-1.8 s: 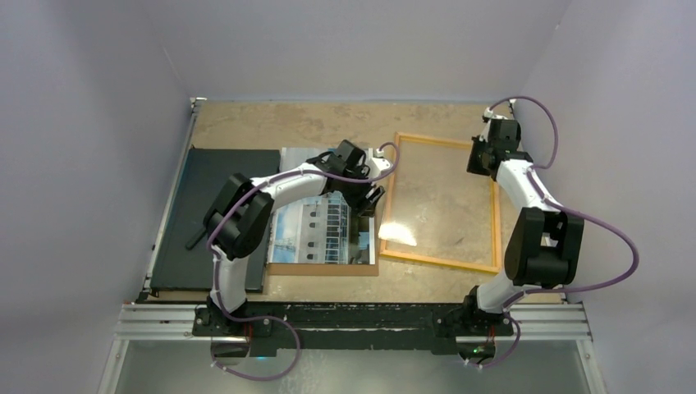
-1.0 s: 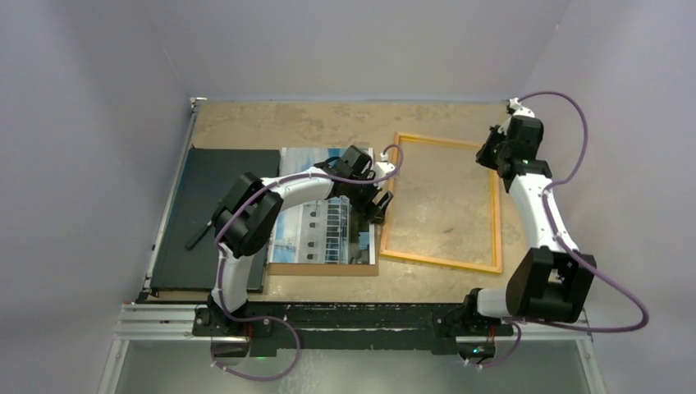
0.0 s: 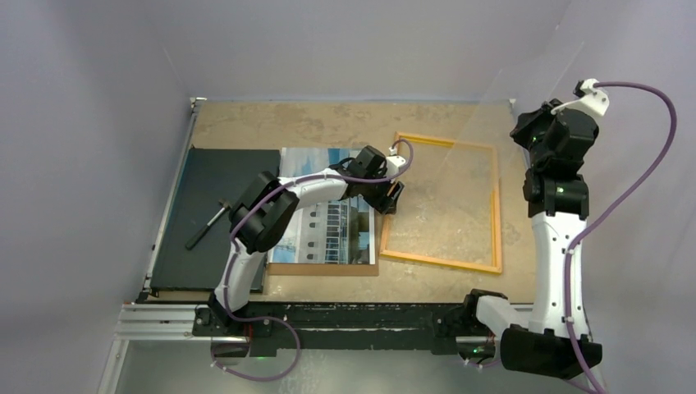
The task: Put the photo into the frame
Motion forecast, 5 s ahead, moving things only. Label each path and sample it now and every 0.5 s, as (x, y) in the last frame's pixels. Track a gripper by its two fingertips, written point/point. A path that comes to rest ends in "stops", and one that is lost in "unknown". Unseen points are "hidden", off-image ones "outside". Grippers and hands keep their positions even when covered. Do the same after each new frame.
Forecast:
yellow wooden picture frame: (444, 200) (455, 213) (451, 212) (454, 212) (458, 211) (407, 183) (399, 169) stops
clear plastic sheet: (478, 171) (488, 168) (494, 167) (497, 166) (497, 164) (485, 154) (473, 141) (452, 125) (398, 87) (365, 59) (357, 67)
robot's left gripper: (384, 201)/(395, 211) (400, 203)/(402, 205) (393, 189)/(396, 190) (402, 191)/(405, 192) (405, 184)/(408, 185) (340, 158)/(343, 158) (340, 169)/(341, 169) (328, 161)/(349, 164) (284, 110)/(303, 114) (309, 136)/(316, 140) (313, 140)/(314, 141)
robot's right gripper: (526, 114)/(526, 114) (531, 114)/(531, 114) (533, 115)/(533, 115) (535, 113)/(535, 113) (535, 111)/(535, 111) (518, 105)/(518, 105) (505, 103)/(505, 103) (484, 94)/(484, 94) (430, 90)/(430, 90) (405, 94)/(405, 94) (400, 103)/(400, 103)

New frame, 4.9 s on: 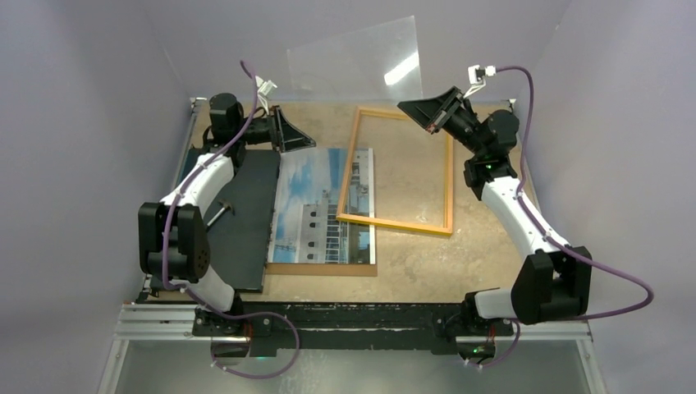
clear plastic sheet: (357, 65) (359, 80) (365, 116) (379, 138) (387, 153) (393, 165) (396, 167) stops
robot's left gripper: (314, 139)/(316, 142) (313, 138)/(313, 138) (314, 134)/(314, 134) (299, 144)/(313, 143) (306, 159)/(322, 165) (311, 170)/(326, 177) (310, 174)/(324, 181) (311, 177)/(323, 184) (315, 178)/(327, 184) (331, 178)/(339, 182) (334, 178)/(340, 181)
robot's right gripper: (400, 103)/(400, 103) (400, 115)/(401, 115) (393, 142)/(393, 142) (403, 134)/(403, 134) (406, 141)/(406, 141) (410, 158)/(410, 158) (416, 154)/(416, 154) (424, 152)/(424, 152) stops

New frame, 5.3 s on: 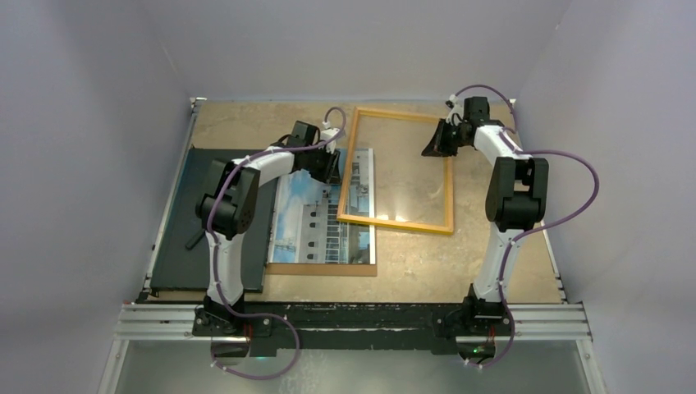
robot's right gripper: (423, 154)/(423, 154) (424, 158)/(424, 158) (424, 157)/(425, 158) (419, 145)/(427, 149) (416, 142)/(428, 149) (424, 147)/(436, 156) (429, 154)/(432, 157) (428, 158)/(433, 162) (429, 157)/(441, 165) (432, 157)/(440, 163) (420, 160)/(431, 167)

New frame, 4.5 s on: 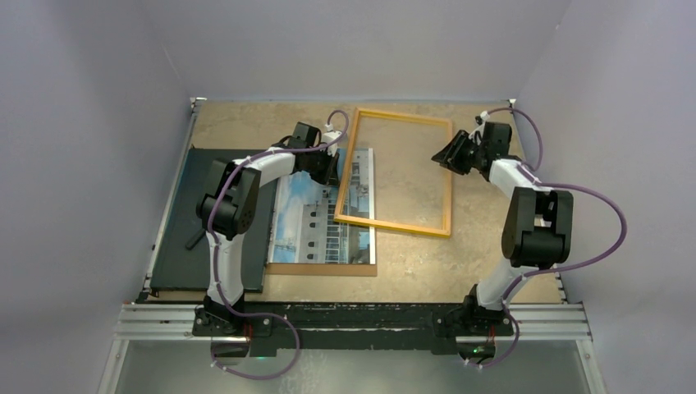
robot's right gripper: (433, 158)/(439, 163) (419, 160)/(430, 167) (420, 165)/(441, 173) (422, 167)/(445, 175) (423, 167)/(447, 176) (424, 168)/(449, 177) (428, 166)/(453, 176) (427, 168)/(451, 176) stops

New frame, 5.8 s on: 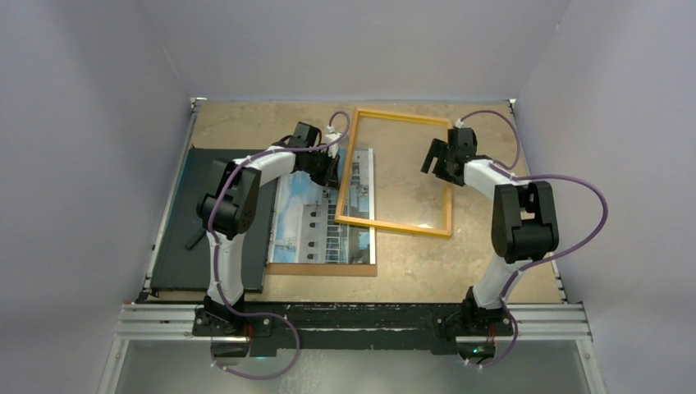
robot's right gripper: (423, 170)/(446, 178) (425, 173)/(445, 179) (426, 174)/(445, 179) (432, 176)/(439, 177) (423, 178)/(432, 180) (437, 171)/(454, 178) (432, 177)/(449, 184) (429, 174)/(446, 181) (423, 171)/(437, 179) (412, 167)/(429, 176) (439, 156)/(460, 168)

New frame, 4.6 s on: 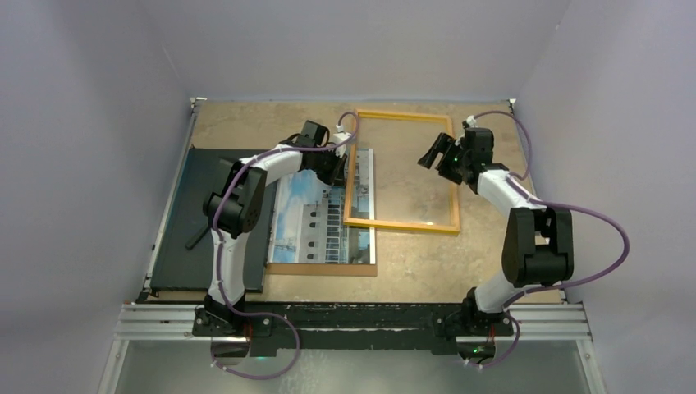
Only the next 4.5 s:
yellow wooden picture frame: (402, 170) (402, 170) (403, 170) (402, 167) (396, 155) (386, 147) (374, 142) (358, 136) (361, 136) (370, 138)
clear plastic sheet: (402, 170) (402, 170) (403, 170) (402, 167) (396, 155) (386, 147) (374, 142) (358, 136) (361, 136) (370, 138)
robot's left gripper: (345, 185)/(345, 185) (342, 176)/(346, 178) (346, 175)/(351, 178) (349, 176)/(352, 177) (347, 173)/(349, 174) (346, 173)/(347, 174) (345, 174)/(346, 174) (351, 180)/(351, 181) (338, 154)/(339, 155) (348, 118)/(349, 119)
robot's right gripper: (421, 162)/(440, 172) (440, 160)/(461, 172) (436, 161)/(456, 172) (442, 154)/(457, 165) (439, 134)/(449, 142) (416, 119)/(418, 122) (405, 113)/(401, 117) (374, 132)/(373, 144) (373, 112)/(377, 124) (377, 104)/(381, 116)

